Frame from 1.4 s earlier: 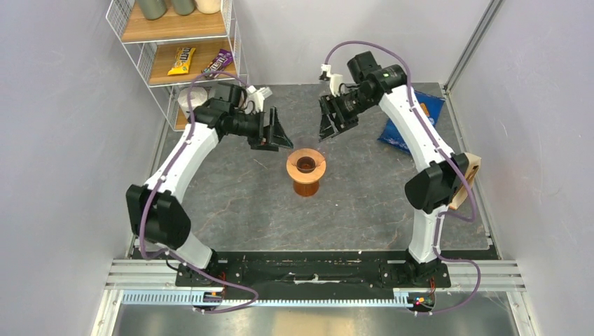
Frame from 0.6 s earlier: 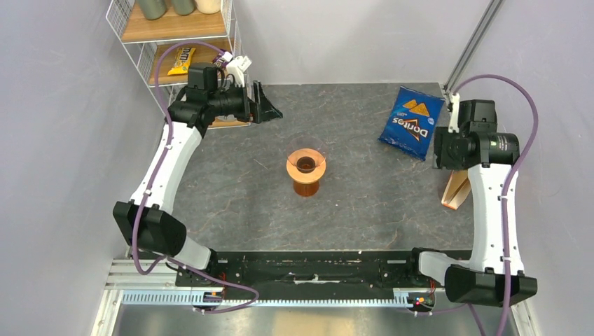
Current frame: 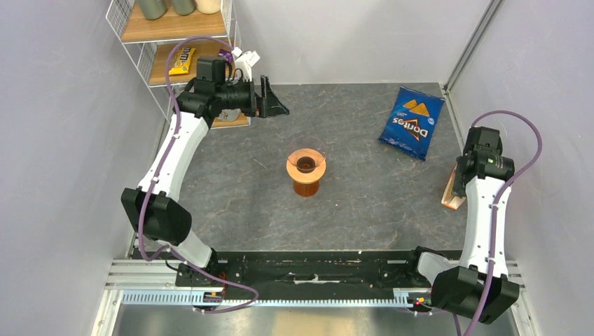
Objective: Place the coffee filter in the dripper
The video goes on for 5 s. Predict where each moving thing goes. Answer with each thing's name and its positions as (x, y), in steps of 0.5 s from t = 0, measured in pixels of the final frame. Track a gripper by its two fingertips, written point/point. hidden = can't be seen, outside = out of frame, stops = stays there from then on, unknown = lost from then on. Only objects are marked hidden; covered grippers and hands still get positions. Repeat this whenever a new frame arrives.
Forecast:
robot's left gripper: (274, 110)/(289, 111) (284, 107)/(298, 109) (287, 108)/(302, 110) (290, 111)/(305, 113) (291, 111)/(306, 113) (293, 111)/(308, 114) stops
robot's right gripper: (464, 197)/(474, 199) (467, 192)/(471, 193) (464, 188)/(469, 189) (463, 198)/(468, 199) stops

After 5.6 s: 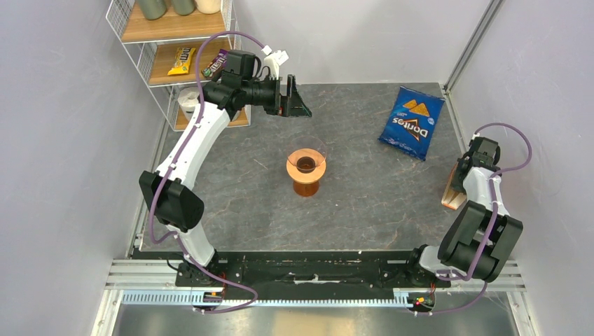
brown paper coffee filter: hidden hidden hidden hidden (418, 69) (369, 82) (342, 90) (337, 95) (327, 114) (327, 149) (330, 163)
robot's left gripper: (296, 112)/(311, 114) (296, 112)/(311, 114) (296, 112)/(311, 113) (299, 99)/(314, 99) (314, 62)/(323, 62) (321, 89)/(326, 83) (326, 94)/(326, 88) (332, 92)/(332, 92) (315, 118)/(315, 118) (312, 163)/(312, 163) (314, 163)/(314, 163)
robot's right gripper: (460, 192)/(465, 193) (462, 192)/(463, 192) (467, 191)/(467, 191) (472, 162)/(472, 162) (426, 90)/(426, 90) (364, 90)/(364, 90) (352, 91)/(352, 91) (346, 100)/(350, 95) (357, 144)/(374, 113) (334, 172)/(345, 150) (328, 161)/(332, 153)

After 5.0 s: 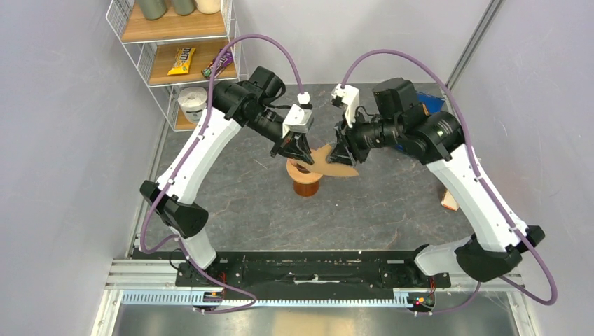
brown paper coffee filter: (330, 162) (339, 111) (330, 86) (335, 92) (332, 93) (331, 108) (331, 126) (331, 141) (332, 139) stops
robot's left gripper: (314, 162)/(314, 162) (292, 100)/(296, 108) (323, 88)/(321, 94) (330, 85)/(330, 85) (323, 84)/(323, 84) (325, 98)/(325, 98) (323, 129)/(323, 129) (323, 136)/(323, 140) (321, 129)/(321, 129) (320, 136)/(320, 136) (323, 142)/(323, 142)
robot's right gripper: (327, 158)/(330, 154) (344, 106)/(344, 106) (336, 80)/(336, 80) (337, 88)/(337, 88) (338, 92)/(338, 92) (335, 106)/(346, 95) (338, 131)/(346, 110) (330, 132)/(330, 132) (330, 131)/(330, 131) (328, 125)/(328, 125) (327, 122)/(327, 122)

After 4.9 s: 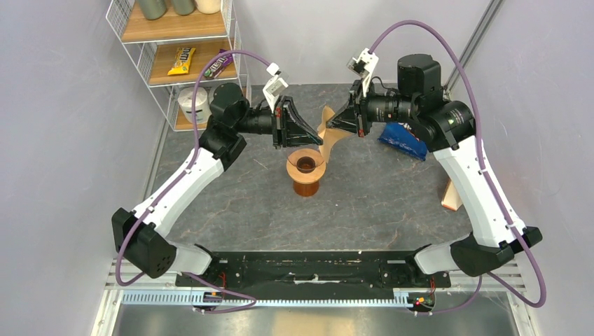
brown paper coffee filter: (332, 134) (331, 142) (329, 150) (328, 156) (326, 159) (326, 164) (324, 168) stops
robot's left gripper: (323, 141)/(323, 141) (308, 135)/(308, 142) (305, 138)/(304, 145) (307, 146)/(307, 149) (306, 150)/(306, 150) (304, 147)/(303, 152) (300, 153)/(297, 159) (302, 160)/(300, 164) (302, 168)/(301, 170) stops
robot's right gripper: (328, 122)/(328, 122) (334, 127)/(334, 127) (331, 142)/(331, 142) (326, 150)/(326, 150) (325, 152)/(325, 152) (324, 157)/(324, 157) (324, 162)/(324, 162) stops

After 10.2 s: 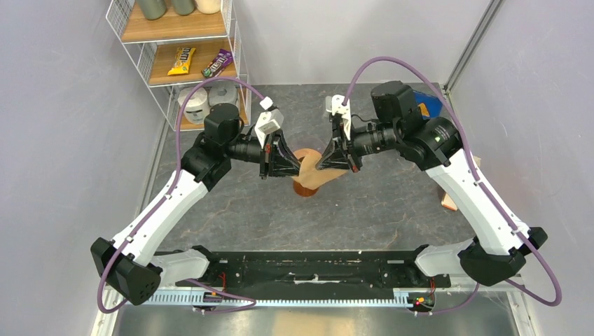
brown paper coffee filter: (317, 172) (319, 138) (321, 116) (324, 112) (325, 113) (326, 112) (328, 113) (330, 106) (324, 103) (317, 108) (314, 103)
robot's left gripper: (308, 173)/(308, 173) (311, 141)/(311, 141) (319, 115)/(319, 115) (323, 112)/(323, 112) (323, 112)/(323, 112) (325, 113)/(325, 113) (326, 112)/(326, 112) (325, 112)/(325, 112) (321, 104)/(323, 103) (313, 109)/(318, 107) (309, 105)/(317, 100)
robot's right gripper: (316, 165)/(316, 165) (329, 130)/(341, 116) (317, 130)/(329, 117) (321, 121)/(330, 112) (330, 111)/(337, 106) (331, 111)/(337, 106) (328, 112)/(338, 103) (338, 104)/(338, 104) (330, 104)/(330, 104) (324, 103)/(324, 103) (323, 103)/(323, 103)

